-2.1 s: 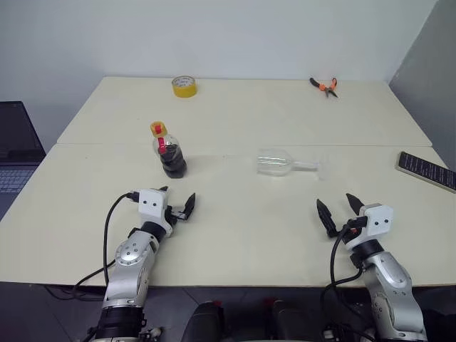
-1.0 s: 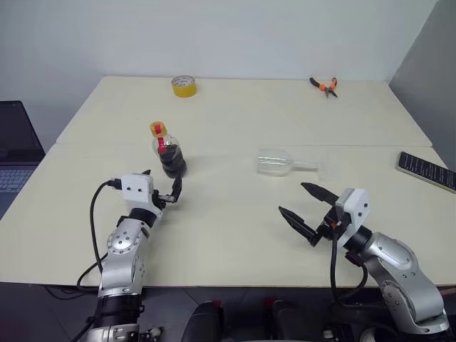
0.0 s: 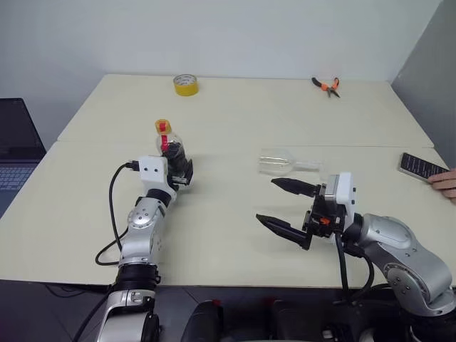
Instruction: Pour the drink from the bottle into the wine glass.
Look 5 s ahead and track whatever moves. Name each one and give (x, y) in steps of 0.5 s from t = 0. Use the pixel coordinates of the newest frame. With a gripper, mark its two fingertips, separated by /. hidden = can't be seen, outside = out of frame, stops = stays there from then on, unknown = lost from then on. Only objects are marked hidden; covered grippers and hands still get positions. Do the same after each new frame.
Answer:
plastic cola bottle: (173, 150) (174, 149) (176, 150) (186, 153) (229, 176) (249, 198) (250, 205) (249, 206) (250, 209) (250, 209) (252, 202)
yellow bottle cap: (163, 127) (163, 126) (165, 126) (173, 126) (226, 148) (253, 171) (257, 180) (257, 182) (261, 192) (262, 194) (264, 186)
left gripper: (162, 156)/(192, 158) (164, 151)/(191, 152) (166, 147)/(192, 149) (178, 148)/(201, 151) (224, 174)/(242, 188) (251, 199)/(260, 212) (255, 204)/(262, 217) (256, 204)/(263, 216) (255, 205)/(261, 218) (254, 205)/(260, 218) (255, 197)/(262, 210)
right gripper: (256, 214)/(271, 180) (251, 210)/(267, 176) (248, 206)/(264, 172) (249, 205)/(266, 173) (255, 209)/(274, 176) (248, 199)/(268, 166) (242, 192)/(259, 166) (247, 182)/(255, 170) (254, 197)/(256, 181) (262, 204)/(263, 177) (252, 198)/(269, 166)

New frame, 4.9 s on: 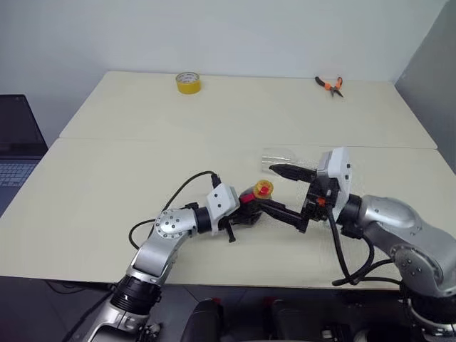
plastic cola bottle: (252, 204) (253, 195) (253, 196) (252, 196) (253, 196) (252, 196) (252, 191) (254, 192) stops
yellow bottle cap: (264, 189) (264, 177) (264, 178) (264, 179) (264, 179) (262, 179) (263, 172) (264, 172) stops
left gripper: (255, 199)/(261, 212) (254, 190)/(262, 202) (254, 190)/(262, 203) (254, 190)/(262, 203) (254, 191)/(262, 203) (253, 190)/(261, 203) (252, 185)/(261, 198) stops
right gripper: (254, 202)/(269, 167) (244, 181)/(270, 158) (246, 181)/(271, 161) (252, 183)/(265, 166) (258, 186)/(262, 167) (264, 186)/(273, 158) (257, 170)/(282, 144) (261, 173)/(287, 148) (277, 172)/(304, 151) (255, 177)/(281, 152) (256, 172)/(283, 151)

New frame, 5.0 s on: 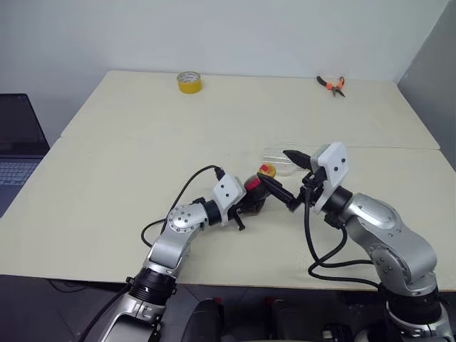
plastic cola bottle: (256, 192) (255, 192) (255, 193) (256, 193) (256, 193) (257, 193) (255, 189) (254, 188) (209, 163) (191, 154) (188, 154)
yellow bottle cap: (267, 172) (265, 173) (267, 174) (267, 173) (269, 169) (288, 176) (332, 208) (336, 217) hidden hidden hidden
left gripper: (254, 187)/(264, 199) (253, 187)/(262, 199) (255, 188)/(263, 200) (255, 188)/(264, 200) (255, 188)/(265, 200) (255, 187)/(266, 199) (254, 183)/(266, 195) (253, 182)/(265, 194) (199, 160)/(218, 165) (177, 153)/(202, 157) (174, 167)/(202, 172)
right gripper: (256, 172)/(283, 151) (275, 197)/(296, 173) (259, 186)/(282, 165) (256, 176)/(269, 164) (258, 169)/(269, 160) (278, 175)/(290, 168) (322, 205)/(334, 200) (322, 219)/(348, 210) (266, 200)/(286, 173) (245, 196)/(263, 166) (250, 203)/(268, 174)

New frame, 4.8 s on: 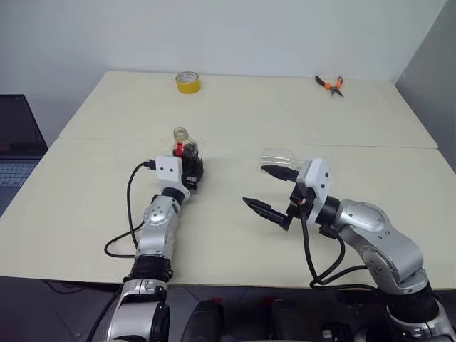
clear wine glass: (292, 163) (292, 163) (292, 163) (292, 163) (291, 158) (278, 146) (251, 145) (244, 162) (249, 167) (240, 161) (245, 164)
left gripper: (173, 155)/(202, 158) (176, 186)/(203, 194) (224, 178)/(246, 200) (235, 179)/(254, 205) (242, 180)/(259, 207) (230, 183)/(247, 209) (207, 185)/(225, 209) (201, 176)/(219, 201) (205, 170)/(224, 197) stops
right gripper: (242, 197)/(261, 167) (261, 212)/(280, 184) (295, 189)/(317, 164) (303, 177)/(314, 151) (307, 164)/(311, 145) (290, 157)/(295, 151) (254, 165)/(262, 163) (235, 182)/(249, 178) (234, 193)/(255, 183) (233, 198)/(252, 179) (234, 199)/(253, 178)

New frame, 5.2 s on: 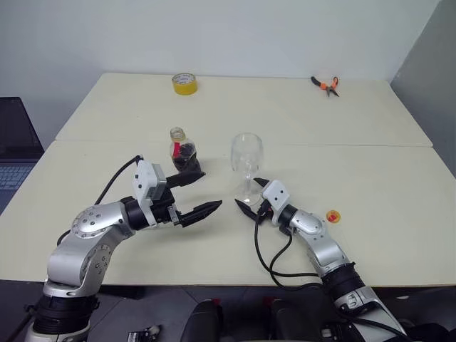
plastic cola bottle: (182, 155) (182, 155) (182, 155) (184, 155) (187, 154) (188, 154) (188, 153) (208, 140) (226, 126) (223, 120) (229, 116)
left gripper: (206, 173)/(222, 201) (199, 174)/(217, 200) (193, 174)/(212, 198) (182, 168)/(205, 186) (171, 158)/(198, 171) (175, 151)/(199, 160) (180, 150)/(199, 159) (203, 133)/(219, 144) (224, 117)/(238, 129) (222, 108)/(232, 125) (229, 102)/(229, 120)
right gripper: (234, 199)/(253, 178) (248, 205)/(267, 182) (261, 211)/(280, 187) (264, 216)/(284, 187) (264, 214)/(283, 182) (263, 213)/(282, 177) (262, 212)/(281, 175) (259, 196)/(283, 162) (254, 182)/(282, 150) (251, 175)/(279, 144) (248, 175)/(276, 145)

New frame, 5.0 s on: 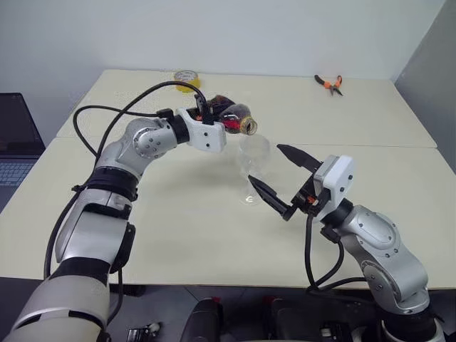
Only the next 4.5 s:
plastic cola bottle: (229, 116) (229, 113) (229, 110) (227, 110) (228, 110) (228, 108) (227, 104) (228, 103) (227, 106) (218, 109)
left gripper: (229, 102)/(229, 120) (238, 101)/(229, 119) (239, 99)/(229, 118) (236, 100)/(228, 118) (236, 100)/(228, 118) (235, 99)/(227, 116) (234, 95)/(226, 112) (234, 91)/(226, 110) (231, 95)/(227, 112) (211, 99)/(224, 113)
right gripper: (248, 175)/(276, 145) (249, 175)/(277, 145) (248, 176)/(276, 146) (247, 177)/(275, 147) (247, 179)/(274, 149) (247, 181)/(273, 152) (247, 182)/(273, 152) (246, 182)/(273, 153) (245, 183)/(271, 153) (243, 185)/(270, 153)

